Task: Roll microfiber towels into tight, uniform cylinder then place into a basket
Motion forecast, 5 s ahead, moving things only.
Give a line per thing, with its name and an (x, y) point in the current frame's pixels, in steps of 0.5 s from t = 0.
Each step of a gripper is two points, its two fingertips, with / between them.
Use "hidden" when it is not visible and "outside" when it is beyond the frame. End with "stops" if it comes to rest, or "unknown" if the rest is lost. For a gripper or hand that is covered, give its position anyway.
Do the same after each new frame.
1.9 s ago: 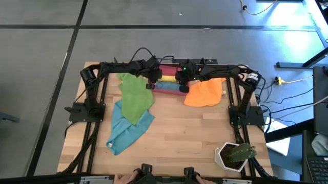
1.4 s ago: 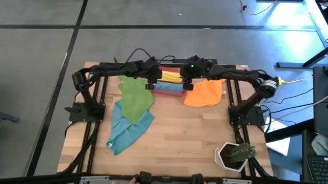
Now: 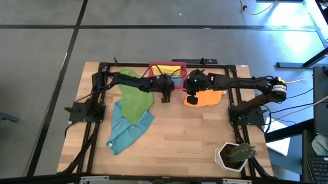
robot's left gripper: (171, 86)/(172, 90) (174, 91)/(174, 95) (179, 106)/(179, 110) (181, 105)/(181, 109) (181, 97)/(182, 101) (183, 104)/(182, 109) (183, 102)/(182, 108) (183, 105)/(182, 110) (183, 109)/(182, 114) stops
robot's right gripper: (183, 91)/(184, 88) (187, 92)/(187, 90) (188, 109)/(188, 106) (185, 110)/(186, 107) (184, 107)/(184, 102) (183, 107)/(184, 99) (187, 115)/(188, 108) (185, 107)/(187, 101) (184, 108)/(185, 102) (184, 106)/(184, 104) (184, 104)/(184, 104)

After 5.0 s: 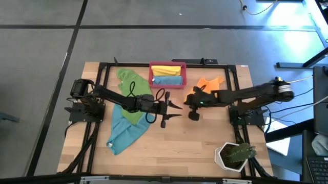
orange microfiber towel: (203, 93) (194, 99) (188, 103) stops
robot's left gripper: (182, 109)/(182, 115) (182, 110)/(181, 115) (178, 100)/(178, 106) (174, 108)/(174, 114) (178, 107)/(179, 112) (181, 107)/(181, 112) (179, 109)/(179, 110) (177, 105)/(178, 109) (180, 102)/(181, 108) (181, 103)/(182, 109) (181, 105)/(181, 106)
robot's right gripper: (184, 104)/(184, 104) (190, 100)/(190, 99) (191, 89)/(191, 89) (192, 83)/(192, 83) stops

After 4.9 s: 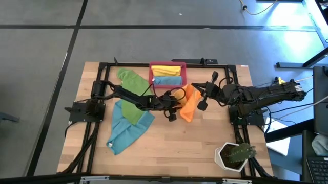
orange microfiber towel: (187, 101) (187, 101) (186, 99) (185, 99) (183, 103) (182, 106) (181, 108) (181, 101) (180, 110) (178, 120) (178, 120)
robot's left gripper: (181, 104)/(181, 107) (181, 105)/(181, 105) (174, 99)/(174, 99) (171, 97)/(171, 97) (165, 95)/(165, 95) (165, 99)/(165, 99) (166, 99)/(166, 99) (166, 92)/(166, 92) (161, 103)/(161, 103) (151, 102)/(151, 102) (149, 93)/(149, 93)
robot's right gripper: (192, 84)/(192, 84) (192, 84)/(192, 84) (192, 85)/(192, 85) (194, 85)/(194, 85) (197, 88)/(197, 88) (194, 93)/(194, 93) (189, 96)/(189, 96) (193, 90)/(193, 90) (202, 103)/(202, 103) (201, 101)/(201, 101) (200, 91)/(200, 91)

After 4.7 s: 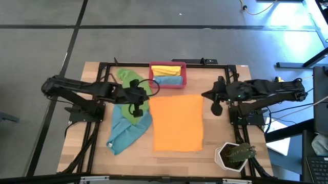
orange microfiber towel: (177, 122) (179, 118) (180, 115) (180, 118) (180, 120) stops
robot's left gripper: (149, 98)/(149, 98) (152, 94)/(152, 94) (155, 102)/(155, 102) (158, 122)/(158, 122) (158, 130)/(158, 130) (160, 132)/(160, 132) (161, 127)/(160, 131) (176, 114)/(176, 117) (177, 110)/(176, 113) (178, 106)/(177, 109) (171, 101)/(172, 104)
robot's right gripper: (202, 95)/(202, 95) (197, 94)/(198, 93) (199, 96)/(199, 96) (202, 109)/(202, 109) (202, 120)/(202, 120) (203, 123)/(203, 122) (203, 126)/(203, 123) (192, 121)/(191, 116) (188, 114)/(188, 110) (188, 112)/(189, 109) (191, 118)/(192, 115)

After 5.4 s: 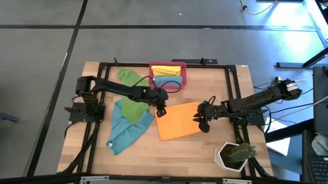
orange microfiber towel: (180, 121) (180, 121) (181, 116) (182, 113) (182, 113) (182, 113) (182, 113) (183, 117) (185, 122) stops
robot's left gripper: (165, 103)/(166, 106) (160, 106)/(162, 108) (154, 108)/(156, 111) (157, 115)/(158, 118) (168, 107)/(169, 111) (172, 99)/(173, 103) (174, 101)/(174, 104) (169, 106)/(169, 109) (168, 111)/(168, 114) (166, 114)/(166, 117) (165, 114)/(166, 117)
robot's right gripper: (193, 120)/(194, 117) (192, 120)/(192, 116) (192, 113)/(193, 110) (191, 103)/(192, 100) (189, 110)/(190, 107) (187, 120)/(188, 118) (186, 127)/(186, 124) (188, 133)/(188, 131) (192, 137)/(192, 136) stops

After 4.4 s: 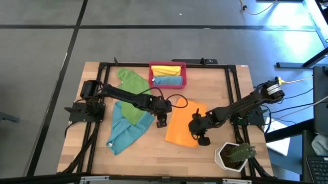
robot's left gripper: (166, 114)/(166, 116) (165, 114)/(166, 117) (166, 114)/(166, 117) (165, 124)/(165, 127) (161, 136)/(161, 140) (164, 137)/(163, 140) (164, 146)/(163, 149) (168, 153)/(167, 157) (164, 142)/(162, 148) (162, 137)/(158, 141) (166, 134)/(162, 136)
robot's right gripper: (193, 135)/(193, 135) (193, 135)/(193, 134) (192, 135)/(192, 135) (190, 134)/(190, 134) (188, 135)/(189, 133) (189, 138)/(189, 133) (188, 142)/(188, 136) (191, 150)/(190, 144) (189, 157)/(188, 150) (188, 155)/(187, 149) (188, 154)/(187, 148)

